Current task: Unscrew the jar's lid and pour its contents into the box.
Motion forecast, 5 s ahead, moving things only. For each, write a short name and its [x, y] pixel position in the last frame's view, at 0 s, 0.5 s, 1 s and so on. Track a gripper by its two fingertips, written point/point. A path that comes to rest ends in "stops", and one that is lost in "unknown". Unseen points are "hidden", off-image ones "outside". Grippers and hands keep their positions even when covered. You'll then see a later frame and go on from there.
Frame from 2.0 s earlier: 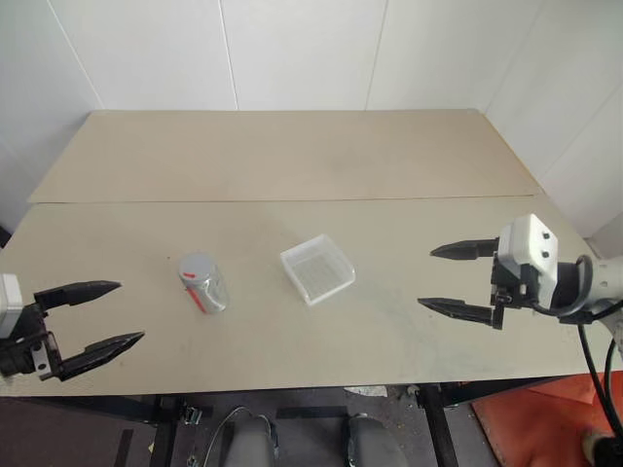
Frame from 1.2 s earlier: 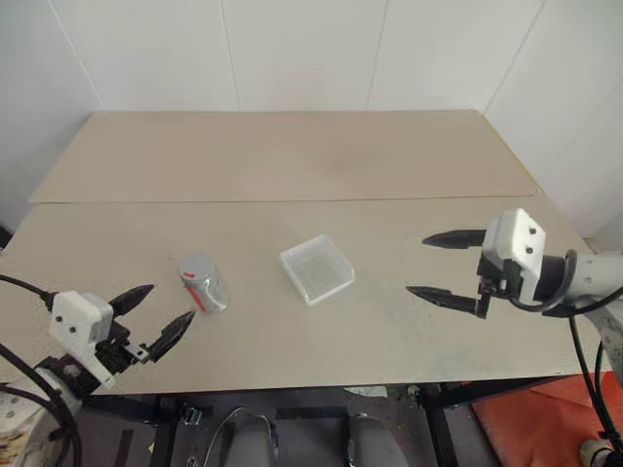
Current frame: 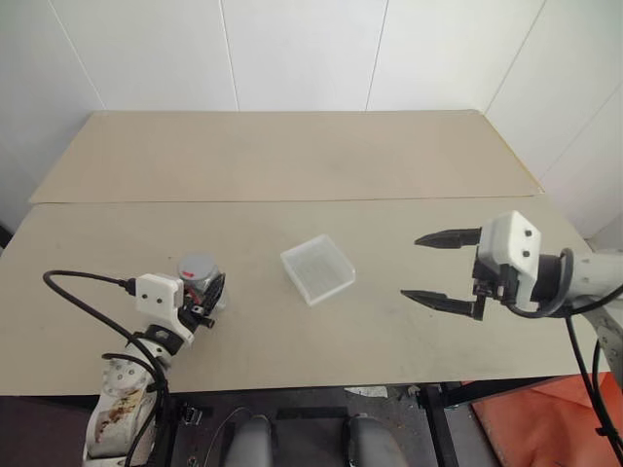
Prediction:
silver jar with red stripe: [204, 287] [214, 252] [276, 242] [283, 243] [284, 252] [284, 251] [284, 250] [280, 250] [260, 248] [269, 252] [278, 249]
gray lid with red mark: [197, 268] [203, 224] [270, 208] [279, 210] [281, 220] [281, 220] [281, 219] [276, 218] [256, 216] [264, 221] [274, 218]
left gripper: [196, 269]/[224, 273] [213, 232]/[240, 246] [284, 220]/[297, 244] [292, 222]/[305, 247] [294, 233]/[304, 260] [294, 231]/[304, 258] [294, 230]/[305, 255] [289, 228]/[301, 254] [270, 227]/[281, 252] [278, 230]/[289, 256] [286, 227]/[297, 254]
right gripper: [414, 242]/[400, 291] [367, 193]/[347, 241] [290, 181]/[274, 228] [275, 183]/[256, 225] [265, 202]/[262, 239] [264, 194]/[254, 234] [263, 186]/[245, 228] [267, 186]/[247, 227] [292, 185]/[277, 224] [298, 186]/[281, 232] [268, 186]/[248, 230]

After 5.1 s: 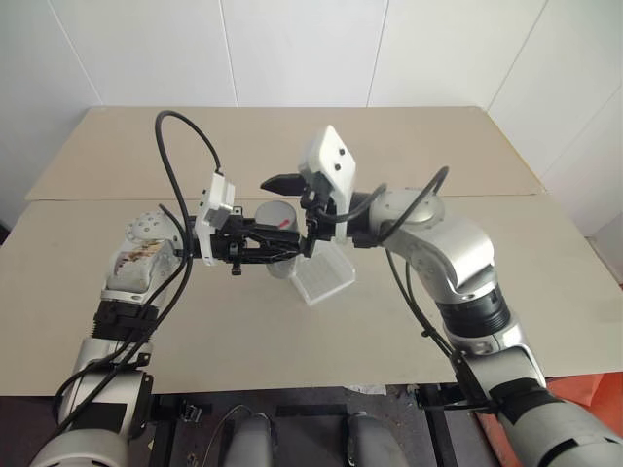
gray lid with red mark: [275, 217] [266, 215] [262, 219] [269, 218] [270, 218] [266, 219] [263, 220] [265, 222] [268, 223] [268, 224] [280, 215]
right gripper: [260, 186]/[239, 229] [276, 189]/[259, 232] [310, 175]/[292, 216] [281, 183]/[263, 230] [256, 190]/[237, 235] [267, 192]/[251, 238] [285, 192]/[269, 239] [285, 195]/[269, 244] [274, 200]/[258, 249] [261, 198]/[245, 242] [272, 196]/[259, 228]

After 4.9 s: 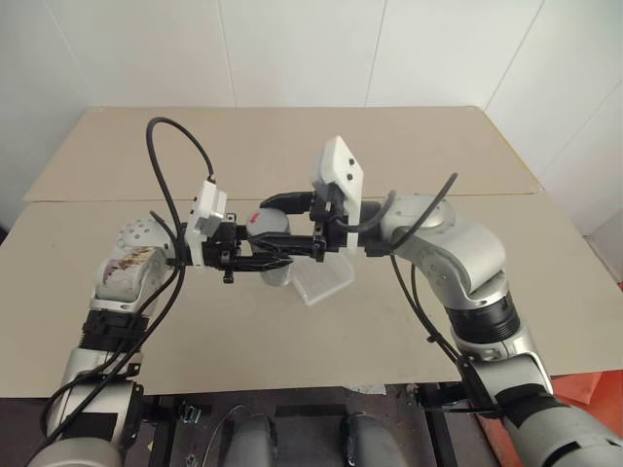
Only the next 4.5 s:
silver jar with red stripe: [273, 255] [267, 256] [258, 246] [256, 189] [311, 205] [325, 214] [276, 189] [244, 206] [249, 235] [245, 236]
gray lid with red mark: [268, 225] [329, 178] [405, 267] [402, 270] [407, 269] [410, 269] [409, 269] stops
small brown pellet: hidden hidden hidden hidden hidden [324, 258] [321, 269] stops
left gripper: [282, 233]/[294, 261] [278, 240]/[288, 267] [270, 232]/[281, 256] [267, 172]/[274, 195] [322, 198]/[331, 208] [337, 209]/[347, 217] [276, 183]/[294, 185] [235, 201]/[262, 205] [239, 231]/[269, 236] [192, 271]/[219, 304]
right gripper: [259, 205]/[247, 239] [326, 159]/[308, 184] [406, 255]/[386, 265] [398, 234]/[369, 257] [374, 238]/[351, 268] [367, 238]/[346, 271] [365, 236]/[346, 272] [369, 235]/[350, 272] [383, 233]/[362, 270] [392, 240]/[371, 275]

